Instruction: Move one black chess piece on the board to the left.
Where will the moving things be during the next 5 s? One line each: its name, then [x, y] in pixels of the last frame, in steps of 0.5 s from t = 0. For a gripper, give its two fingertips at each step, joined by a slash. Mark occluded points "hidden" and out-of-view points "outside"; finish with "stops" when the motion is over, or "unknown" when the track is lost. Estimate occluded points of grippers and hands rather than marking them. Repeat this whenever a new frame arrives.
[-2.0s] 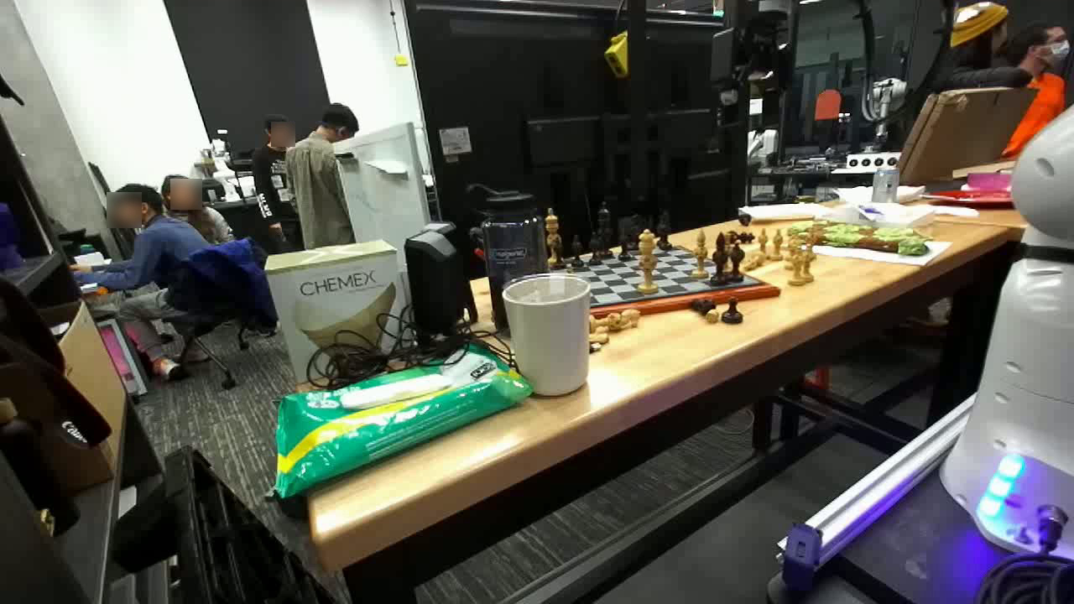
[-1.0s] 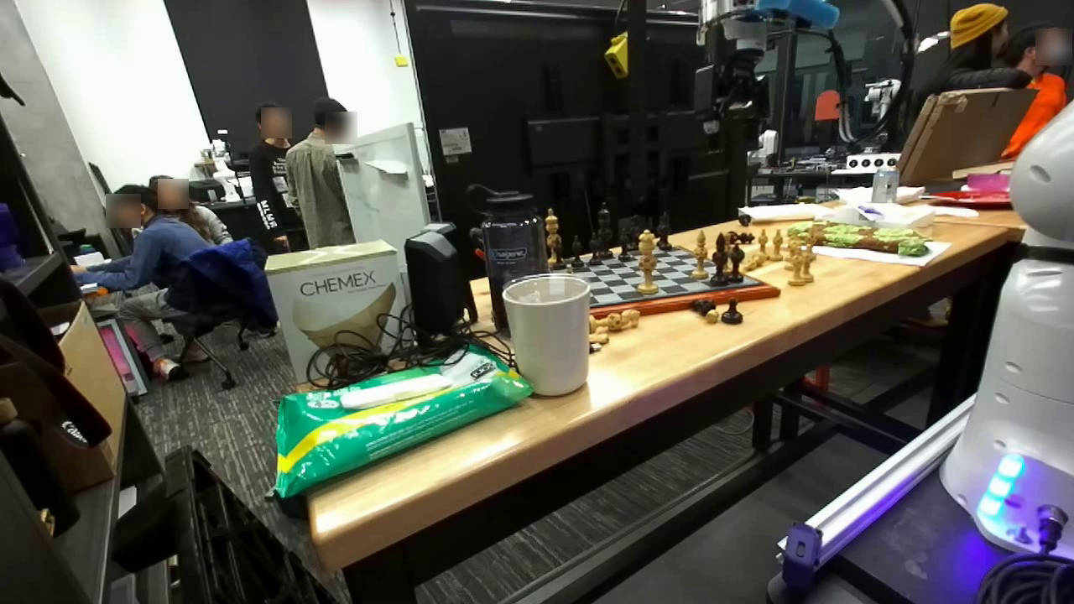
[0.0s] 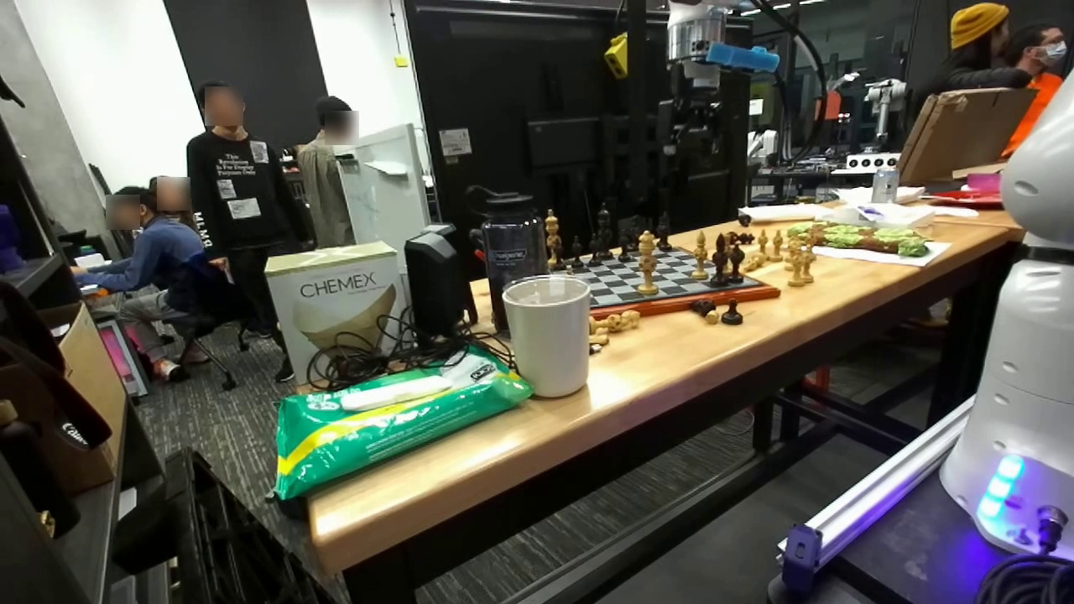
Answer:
gripper: [703, 169]/[674, 172] [709, 162]/[681, 165] [709, 160]/[684, 164] [704, 168]/[681, 173] [698, 174]/[675, 179] [687, 194]/[666, 199] [680, 206]/[660, 211] [680, 213]/[659, 216] [679, 219]/[658, 222] [675, 227]/[661, 229] [666, 228]/[661, 229]

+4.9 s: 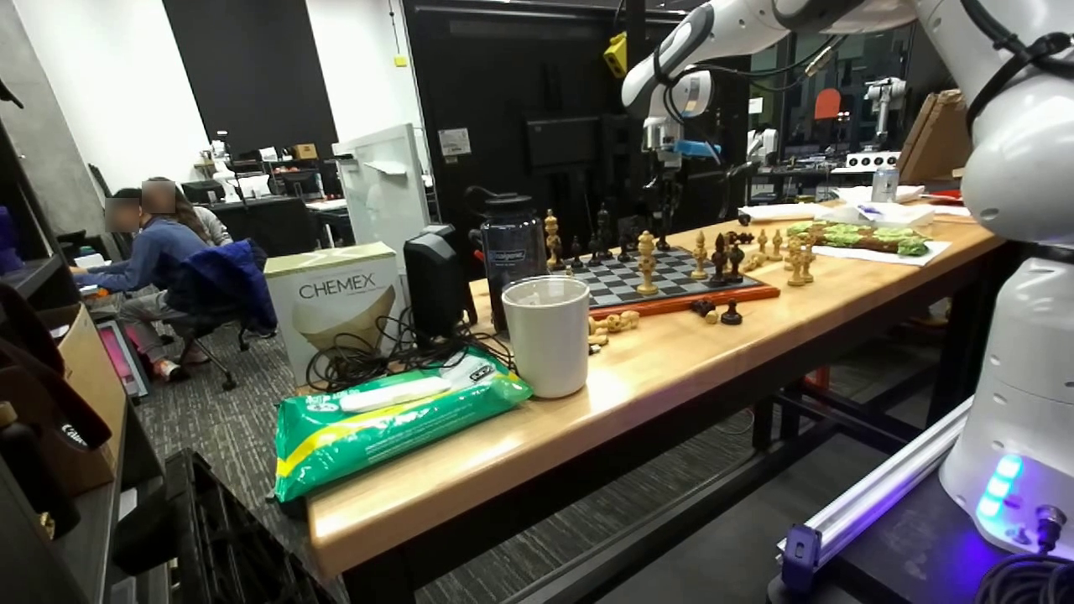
gripper: [667, 228]/[661, 229] [663, 227]/[658, 228] [656, 219]/[650, 219] [651, 220]/[646, 220] [648, 222]/[643, 222] [645, 226]/[640, 226] stops

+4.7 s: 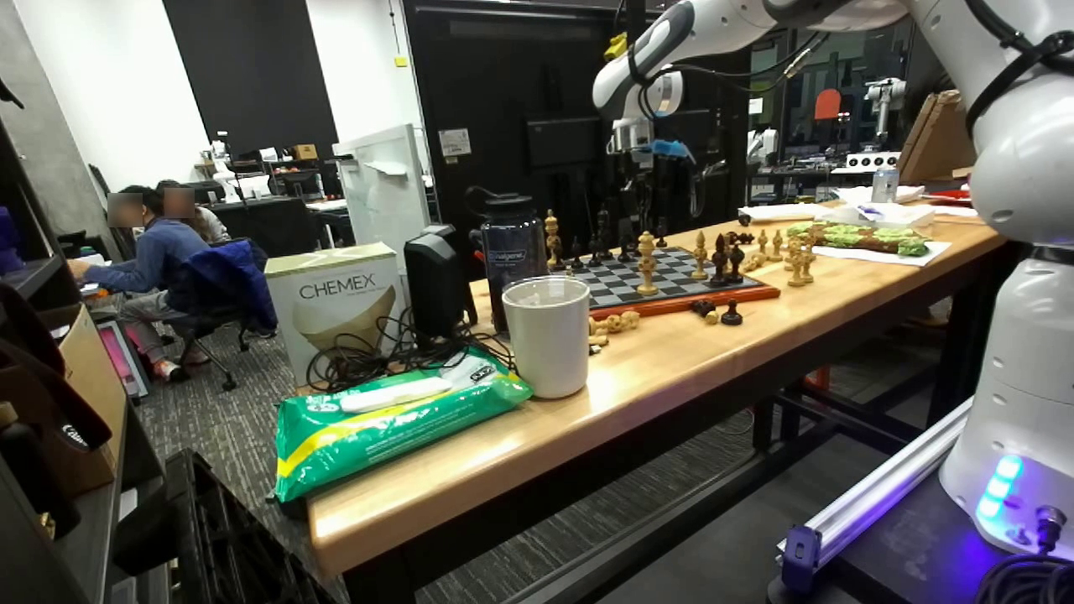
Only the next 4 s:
gripper: [642, 230]/[638, 232] [641, 230]/[637, 231] [640, 230]/[637, 231] [641, 231]/[637, 232] [642, 232]/[636, 234] [644, 225]/[631, 228] [644, 207]/[629, 210] [653, 191]/[632, 193] [673, 189]/[644, 194]

